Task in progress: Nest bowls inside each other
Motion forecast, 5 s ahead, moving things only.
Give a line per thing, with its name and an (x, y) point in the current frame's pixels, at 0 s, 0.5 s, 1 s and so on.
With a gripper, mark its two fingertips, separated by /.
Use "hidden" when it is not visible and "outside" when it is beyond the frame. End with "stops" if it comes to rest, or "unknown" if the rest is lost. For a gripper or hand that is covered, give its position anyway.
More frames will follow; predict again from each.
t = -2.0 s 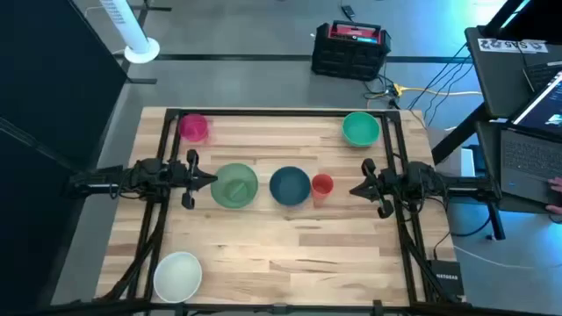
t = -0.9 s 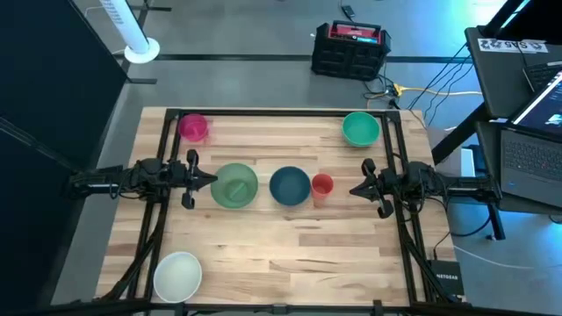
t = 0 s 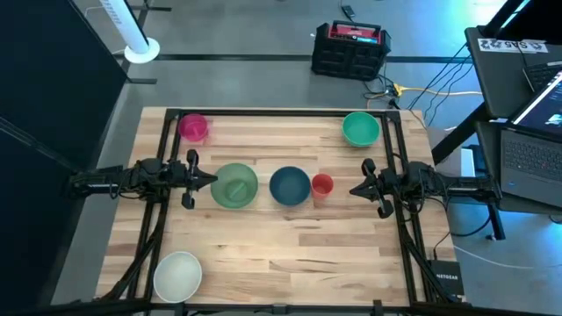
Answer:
robot's left gripper: (218, 179)/(218, 179) (218, 179)/(218, 179) (218, 179)/(218, 179) (217, 176)/(217, 176) (212, 165)/(212, 165) (209, 138)/(209, 139) (215, 123)/(215, 127) (212, 198)/(209, 205) (185, 246)/(180, 253) (191, 248)/(187, 254) (193, 252)/(190, 258)
robot's right gripper: (350, 192)/(350, 192) (350, 192)/(350, 192) (350, 192)/(350, 192) (350, 192)/(350, 192) (350, 192)/(350, 192) (350, 191)/(350, 191) (348, 180)/(348, 179) stops

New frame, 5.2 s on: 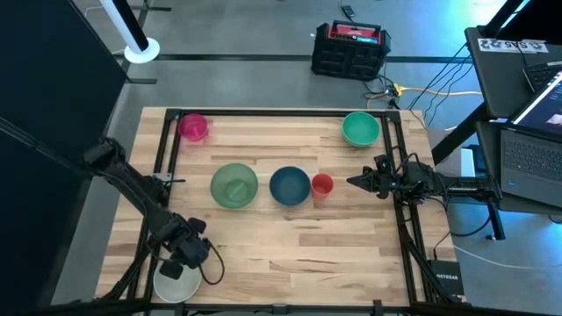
white bowl: (177, 277) (184, 270) (216, 217) (230, 187) stops
robot's left gripper: (191, 253)/(188, 258) (197, 243)/(197, 243) (218, 198)/(218, 198) (229, 169)/(229, 169) (231, 169)/(231, 169) (232, 171)/(232, 174) (236, 164)/(236, 170) (250, 148)/(250, 154) (240, 139)/(240, 146) (226, 133)/(227, 140) (216, 131)/(217, 138)
robot's right gripper: (347, 180)/(347, 180) (347, 180)/(347, 180) (347, 180)/(347, 180) (347, 180)/(347, 180) (347, 181)/(347, 181) (347, 182)/(347, 182) (347, 182)/(347, 182) (351, 165)/(351, 165) (359, 125)/(359, 125) (349, 128)/(356, 124) (344, 140)/(351, 135)

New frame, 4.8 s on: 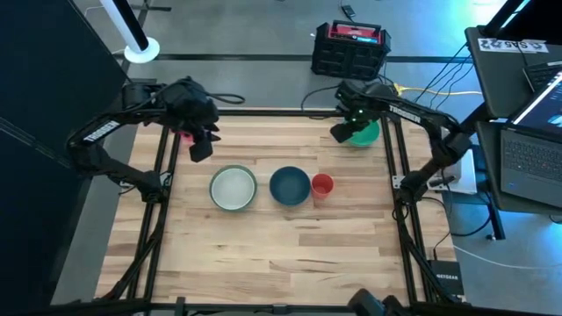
bright green bowl: (361, 129) (346, 130) (327, 132) (308, 134) (271, 151) (244, 168) (239, 177) (236, 183) (233, 187) stops
robot's left gripper: (218, 131)/(219, 138) (216, 131)/(217, 138) (216, 129)/(217, 137) (209, 131)/(210, 138) (196, 126)/(197, 133) (187, 126)/(189, 133) stops
robot's right gripper: (345, 137)/(352, 132) (347, 144)/(351, 141) (346, 146)/(346, 146) (301, 147)/(301, 147) (258, 167)/(258, 167) (237, 190)/(237, 190) (229, 195)/(229, 195) (229, 201)/(229, 199) (227, 202)/(230, 195) (229, 206)/(232, 199) (234, 195)/(237, 187)

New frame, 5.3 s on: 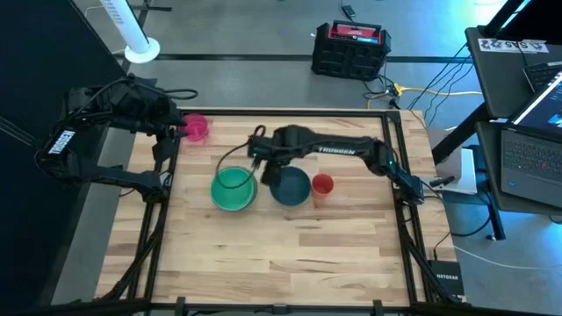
dark blue bowl: (290, 186) (290, 186) (290, 186) (286, 186) (277, 184) (252, 176) (235, 181) (233, 184) (234, 192) stops
robot's right gripper: (272, 166)/(275, 157) (293, 166)/(294, 158) (297, 173)/(298, 165) (293, 171)/(293, 168) (282, 166)/(282, 166) (252, 157)/(252, 157) (240, 162)/(240, 162) (240, 165)/(241, 165) (239, 174)/(240, 172) (236, 169)/(238, 163) (276, 124)/(279, 113)

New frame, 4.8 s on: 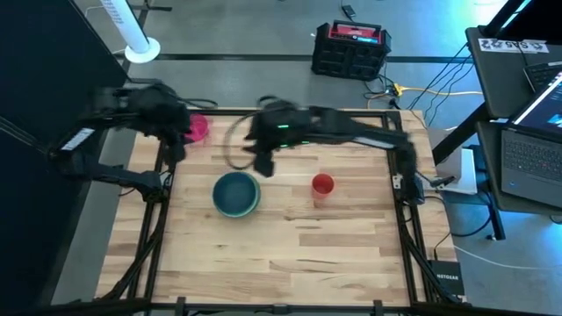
small pink bowl: (193, 127) (193, 127) (193, 127) (193, 127) (193, 127) (199, 129) (211, 142) hidden hidden hidden hidden
robot's left gripper: (191, 133)/(192, 140) (199, 128)/(203, 133) (195, 124)/(199, 128) (199, 128)/(203, 133) (201, 133)/(204, 137) (208, 136)/(208, 137) (215, 147)/(215, 147) (228, 185)/(228, 185) (231, 207)/(231, 207) (229, 208)/(229, 209) (228, 203)/(227, 208)
robot's right gripper: (243, 147)/(245, 138) (335, 119)/(339, 108) (378, 109)/(381, 97) (376, 108)/(380, 96) (376, 107)/(380, 96) (377, 105)/(383, 94) (382, 100)/(388, 90) (384, 103)/(391, 94) (383, 107)/(389, 97) stops

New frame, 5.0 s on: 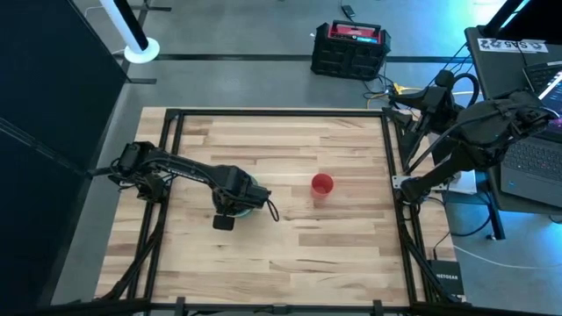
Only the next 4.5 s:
white bowl: (236, 195) (236, 195) (239, 195) (236, 195) (236, 195) (236, 195) (249, 195) (266, 196) stops
pale green bowl: (237, 194) (237, 194) (240, 195) (237, 194) (237, 194) (237, 194) (250, 194) (267, 195) stops
bright green bowl: (235, 195) (235, 195) (237, 195) (235, 195) (235, 195) (235, 195) (249, 195) (265, 196) stops
dark blue bowl: (234, 193) (234, 192) (235, 193) (234, 193) (234, 193) (235, 193) (249, 193) (266, 194) stops
small pink bowl: hidden (235, 196) (235, 197) (234, 196) (234, 196) (234, 196) (249, 196) (265, 197) stops
robot's left gripper: (228, 203)/(227, 208) (227, 200)/(227, 205) (215, 193)/(216, 198) (204, 193)/(206, 197) (204, 199)/(205, 203) (212, 196)/(212, 200) (224, 195)/(224, 200) (240, 193)/(239, 197) (245, 189)/(245, 193) (237, 184)/(237, 187)

